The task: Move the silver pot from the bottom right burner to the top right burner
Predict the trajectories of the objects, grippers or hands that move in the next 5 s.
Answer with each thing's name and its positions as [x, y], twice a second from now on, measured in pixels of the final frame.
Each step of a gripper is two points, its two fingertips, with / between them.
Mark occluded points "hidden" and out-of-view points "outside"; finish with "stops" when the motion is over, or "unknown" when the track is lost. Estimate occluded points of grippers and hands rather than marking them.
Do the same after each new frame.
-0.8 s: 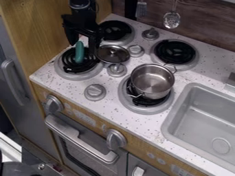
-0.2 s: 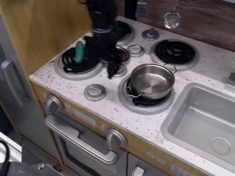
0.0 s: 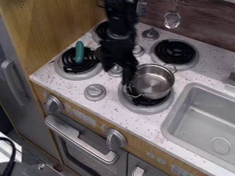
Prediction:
silver pot: [152, 81] [152, 81] [152, 81] [153, 80] [155, 71] [161, 64] [169, 58] [177, 53] [181, 49] stops
black robot gripper: [106, 71]/[125, 83] [143, 77]/[161, 92] [151, 86]/[169, 101] [153, 91]/[166, 102] [160, 87]/[165, 93] [167, 80]/[170, 85] [175, 72]/[177, 77] [182, 63]/[185, 69] [183, 56]/[188, 66] [171, 52]/[182, 68] [158, 48]/[173, 62]

